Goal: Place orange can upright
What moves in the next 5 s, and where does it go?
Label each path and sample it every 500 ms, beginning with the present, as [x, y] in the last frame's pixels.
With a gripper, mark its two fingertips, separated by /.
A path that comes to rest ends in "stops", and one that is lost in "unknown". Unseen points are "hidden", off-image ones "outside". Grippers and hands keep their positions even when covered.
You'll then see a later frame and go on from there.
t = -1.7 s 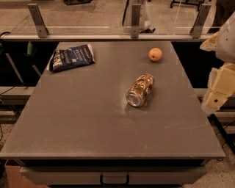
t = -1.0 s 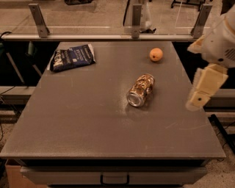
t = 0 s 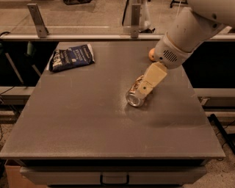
robot gripper: [139, 95]/[159, 52] [134, 92]/[157, 53] [123, 87]/[156, 59] [117, 85]/[156, 66] [116, 84]/[158, 74] [116, 82]/[161, 81] [117, 81]/[164, 89] [129, 85]/[163, 90] [134, 85]/[161, 89] [134, 85]/[161, 89] [131, 80]/[155, 84]

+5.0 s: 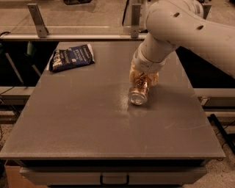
orange can: [141, 87] [150, 61] [149, 49] [145, 44] [143, 39] [140, 41] [136, 49] [138, 68] [136, 70] [131, 67] [130, 65]
robot gripper: [131, 80]/[155, 84] [140, 49]/[162, 55] [140, 35]/[160, 42] [136, 30]/[153, 37] [133, 23]/[147, 29] [129, 25]/[140, 30] [125, 31]/[134, 35] [128, 50]/[134, 49] [124, 54]/[130, 50] [117, 55]/[122, 46] [116, 59]/[119, 46]

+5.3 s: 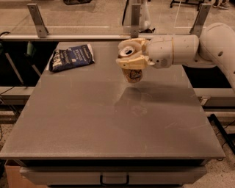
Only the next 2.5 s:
orange can: [131, 65] [133, 69] [135, 72] [135, 74] stops
robot gripper: [117, 61]/[119, 46] [122, 66]/[124, 50] [126, 71]/[126, 53] [131, 81]/[129, 52] [137, 88]/[138, 44] [140, 89]/[146, 39]

